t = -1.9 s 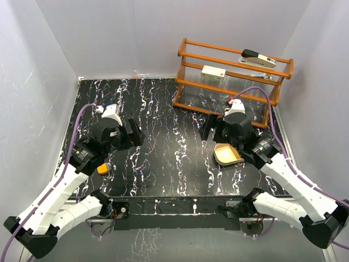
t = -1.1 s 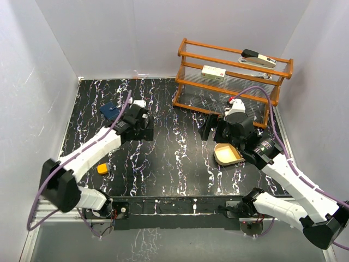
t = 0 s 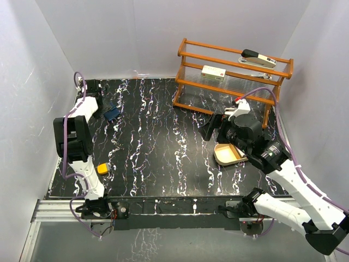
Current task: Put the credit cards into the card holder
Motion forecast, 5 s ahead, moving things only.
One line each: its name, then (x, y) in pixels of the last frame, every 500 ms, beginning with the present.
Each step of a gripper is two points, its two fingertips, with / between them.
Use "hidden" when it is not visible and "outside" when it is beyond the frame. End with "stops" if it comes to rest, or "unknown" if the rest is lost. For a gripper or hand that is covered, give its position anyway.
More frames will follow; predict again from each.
blue card holder: (110, 111) (112, 111) (115, 113) (129, 123) (142, 140) (151, 155) (155, 159) stops
robot's left gripper: (100, 117)/(107, 112) (104, 120)/(110, 115) (107, 119)/(110, 117) (123, 129)/(125, 128) (141, 150)/(143, 149) (146, 163)/(148, 162) (148, 162)/(152, 159) (143, 155)/(146, 152) (145, 160)/(148, 156) stops
robot's right gripper: (199, 128)/(219, 129) (200, 128)/(219, 129) (201, 129)/(220, 130) (199, 130)/(218, 132) (195, 137)/(208, 138) (193, 142)/(202, 144) (177, 151)/(184, 152) (160, 151)/(165, 150) (157, 156)/(162, 155) stops

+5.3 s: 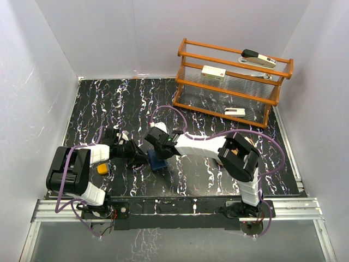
blue card holder: (158, 159) (158, 159) (158, 159) (158, 159) (160, 158) (162, 159) (164, 158) (167, 157) stops
robot's left gripper: (147, 160)/(149, 158) (147, 159)/(149, 157) (148, 159)/(150, 157) (148, 159)/(150, 156) (142, 158)/(148, 152) (142, 157)/(149, 150) (146, 159)/(152, 153) (155, 159)/(161, 153) (158, 159)/(161, 155) (160, 154)/(161, 153) (159, 155)/(160, 155)
robot's right gripper: (161, 157)/(163, 157) (158, 155)/(162, 154) (159, 156)/(162, 155) (161, 155)/(163, 154) (161, 148)/(163, 148) (159, 147)/(161, 147) (181, 146)/(182, 145) (187, 147)/(188, 147) (191, 150)/(192, 150) (192, 150)/(193, 150) (185, 150)/(192, 149)

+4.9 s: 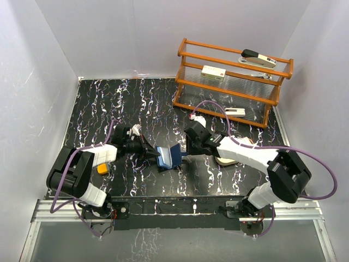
robot's right gripper: (187, 151)/(193, 151) (166, 153)/(178, 151) (162, 160)/(175, 158) (161, 162)/(173, 160) (161, 163)/(174, 161) (160, 162)/(173, 160) (161, 164)/(174, 162) (166, 163)/(180, 161) (158, 160)/(168, 158) (159, 163)/(167, 161) (161, 164)/(168, 162)

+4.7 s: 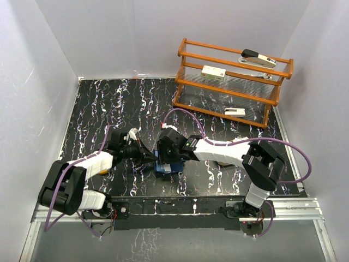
robot's left gripper: (157, 159)/(158, 158) (156, 161)/(157, 160) (156, 161)/(156, 161) (154, 163)/(157, 160) (154, 162)/(155, 160) (151, 161)/(157, 157) (152, 160)/(158, 156) (150, 163)/(156, 159) (151, 163)/(155, 161) (152, 158)/(153, 158) (151, 158)/(152, 158)
robot's right gripper: (159, 163)/(167, 161) (162, 163)/(169, 162) (172, 159)/(180, 158) (175, 161)/(183, 159) (177, 163)/(185, 162) (178, 165)/(186, 164) (177, 165)/(187, 163) (169, 166)/(184, 163) (167, 166)/(182, 162) (170, 161)/(185, 157) (191, 140)/(207, 137)

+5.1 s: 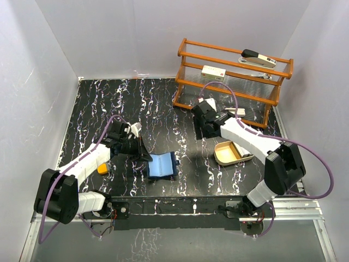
blue card holder: (162, 165) (162, 166) (164, 166) (164, 167) (164, 167) (164, 167) (164, 167) (169, 163) (171, 165) (172, 167) (172, 168)
gold credit card: (234, 151) (234, 151) (234, 151) (235, 151) (237, 149) (239, 148) (240, 147) hidden (177, 148) (173, 159) (176, 165)
robot's left gripper: (151, 160)/(152, 159) (152, 161)/(153, 161) (154, 161)/(155, 161) (154, 161)/(155, 161) (154, 161)/(154, 161) (153, 161)/(154, 161) (154, 161)/(155, 161) (158, 156)/(159, 156) (161, 158)/(162, 158) (161, 163)/(162, 162) (157, 166)/(160, 165)
robot's right gripper: (203, 136)/(218, 133) (224, 139)/(240, 134) (231, 145)/(245, 139) (235, 145)/(247, 140) (237, 143)/(245, 139) (239, 141)/(241, 140) (239, 138)/(240, 137) (229, 130)/(231, 129) (186, 137)/(187, 137) (171, 155)/(172, 154) (175, 158)/(176, 158)

